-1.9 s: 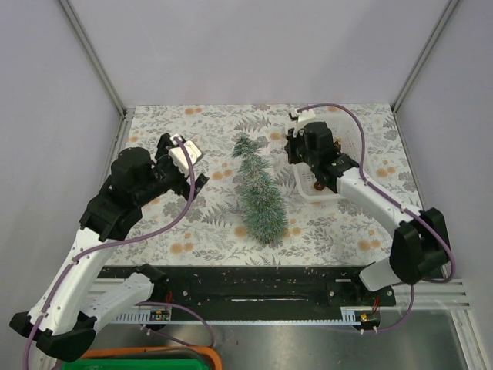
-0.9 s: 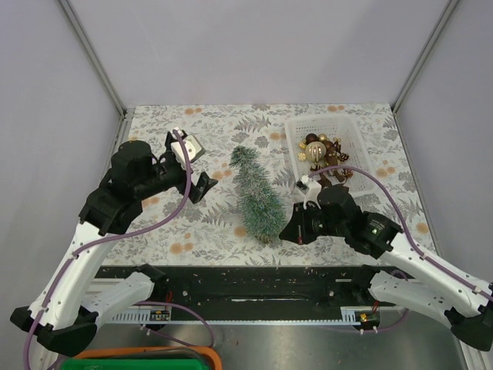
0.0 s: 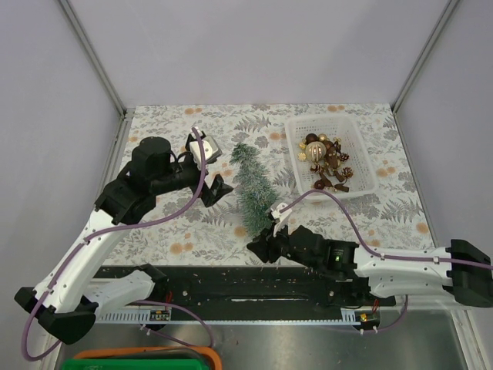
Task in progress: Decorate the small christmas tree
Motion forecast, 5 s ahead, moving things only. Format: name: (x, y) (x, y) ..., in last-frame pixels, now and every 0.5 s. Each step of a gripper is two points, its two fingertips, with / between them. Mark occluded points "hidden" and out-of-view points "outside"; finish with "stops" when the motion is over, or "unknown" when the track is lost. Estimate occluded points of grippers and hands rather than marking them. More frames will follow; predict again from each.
robot's left gripper: (217, 161)/(233, 187) (217, 160)/(233, 187) (208, 152)/(225, 182) (205, 158)/(220, 191) (242, 200)/(239, 237) (249, 200)/(244, 237) (199, 96)/(226, 131) (158, 93)/(189, 103) (173, 143)/(199, 149) (179, 153)/(202, 159) (183, 162)/(205, 170)
robot's right gripper: (247, 245)/(253, 240) (246, 247)/(254, 239) (254, 259)/(263, 241) (255, 247)/(263, 225) (272, 224)/(284, 199) (307, 200)/(327, 185) (297, 154)/(327, 144) (337, 104)/(361, 115) (334, 133)/(352, 143) (335, 153)/(349, 161) (337, 155)/(345, 159)

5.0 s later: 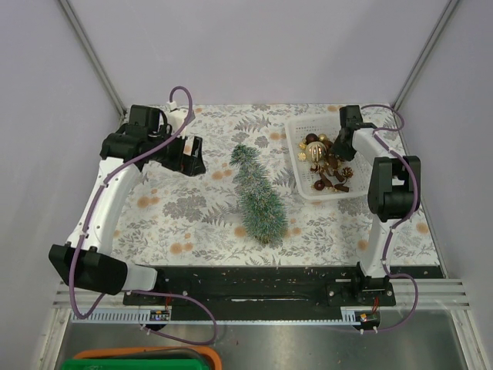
small shiny gold bauble: (334, 162) (340, 166) (344, 156) (335, 166) (330, 174) (324, 178) (325, 182) (327, 186) (327, 189) (330, 174) (326, 155)
robot's right gripper: (338, 155)/(345, 159) (340, 163)/(351, 169) (345, 153)/(352, 157) (338, 158)/(345, 162) (330, 172)/(338, 175) (321, 169)/(333, 172) (322, 177)/(337, 181) (328, 181)/(339, 184) (324, 191)/(334, 194) (326, 182)/(337, 185) (325, 144)/(335, 149)

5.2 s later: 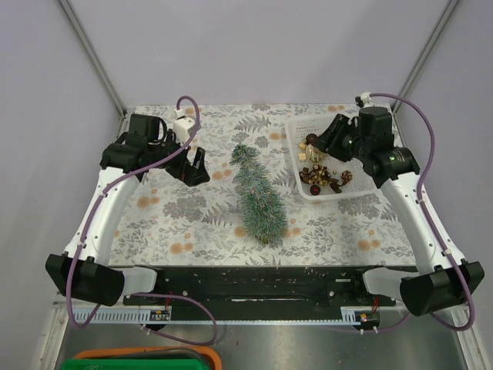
small shiny gold bauble: (321, 150) (276, 134) (235, 122) (241, 132) (256, 139) (260, 149) (259, 161) (293, 157) hidden hidden hidden
robot's left gripper: (191, 164)/(209, 178) (203, 163)/(216, 179) (210, 163)/(221, 180) (210, 164)/(220, 181) (208, 162)/(220, 179) (207, 151)/(220, 167) (203, 138)/(221, 148) (204, 136)/(222, 146) (206, 136)/(223, 147) (209, 136)/(225, 147) (211, 136)/(227, 149)
robot's right gripper: (313, 143)/(322, 147) (272, 99)/(282, 100) (224, 112)/(233, 109) (229, 131)/(237, 127) (257, 126)/(266, 122) (250, 151)/(258, 146) (248, 162)/(255, 155) (284, 156)/(293, 149) (271, 152)/(282, 146) (257, 148)/(266, 142) (251, 150)/(260, 143)

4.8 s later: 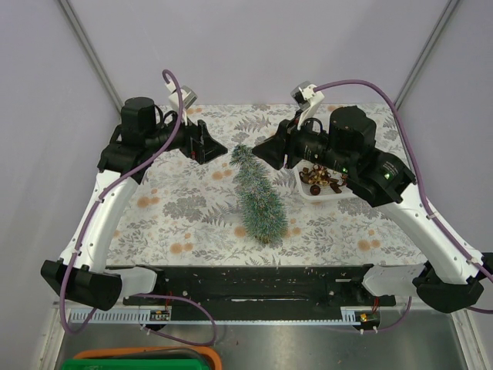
small shiny gold bauble: hidden (260, 156) (264, 161) (264, 166) (259, 167) (270, 168) hidden (257, 161) (269, 164) (267, 162) (265, 160)
robot's left gripper: (211, 136)/(227, 148) (212, 137)/(228, 149) (213, 137)/(229, 150) (213, 137)/(229, 150) (213, 137)/(229, 150) (213, 137)/(229, 150) (213, 137)/(229, 150) (213, 137)/(229, 150) (210, 139)/(227, 154) (206, 143)/(223, 157) (201, 141)/(219, 156)
robot's right gripper: (253, 149)/(262, 142) (251, 153)/(260, 146) (255, 163)/(263, 156) (259, 168)/(266, 161) (250, 171)/(257, 164) (263, 169)/(271, 163) (261, 170)/(274, 159) (265, 169)/(281, 157) (299, 118)/(318, 116) (332, 153)/(346, 157) (346, 150)/(358, 154)

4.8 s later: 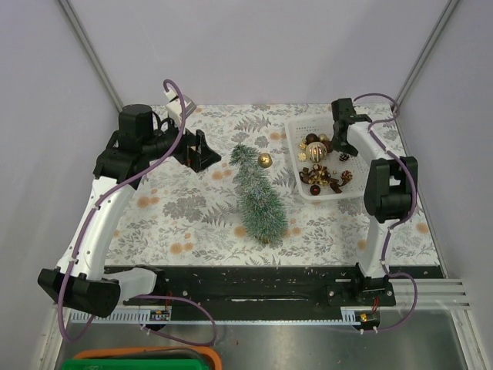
small brown pine cone: (344, 156) (344, 160) (345, 164) (345, 166) (342, 161) (334, 149) (316, 164) (297, 191) (291, 199) (291, 202) (292, 208)
robot's left gripper: (202, 142)/(220, 156) (200, 144)/(218, 158) (199, 147)/(217, 162) (199, 150)/(217, 164) (198, 150)/(216, 164) (198, 151)/(216, 165) (200, 152)/(217, 167) (202, 153)/(218, 168) (206, 155)/(220, 169) stops
robot's right gripper: (341, 151)/(353, 155) (343, 156)/(354, 160) (341, 164)/(355, 168) (341, 166)/(354, 171) (343, 165)/(349, 167) (333, 144)/(339, 147) (312, 164)/(317, 165) (296, 195)/(300, 196) (295, 196)/(300, 196) (297, 203)/(302, 203) (295, 208)/(301, 207)

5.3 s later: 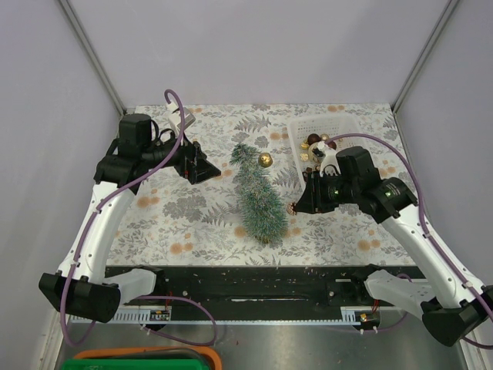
robot's right gripper: (295, 208)/(300, 207) (293, 211)/(298, 210) (291, 212)/(295, 211) (293, 207)/(297, 205) (291, 204)/(295, 202) (289, 200)/(293, 198) (293, 211)/(298, 209) (294, 207)/(298, 205) (292, 202)/(296, 200) (293, 204)/(298, 202) (296, 207)/(300, 205)

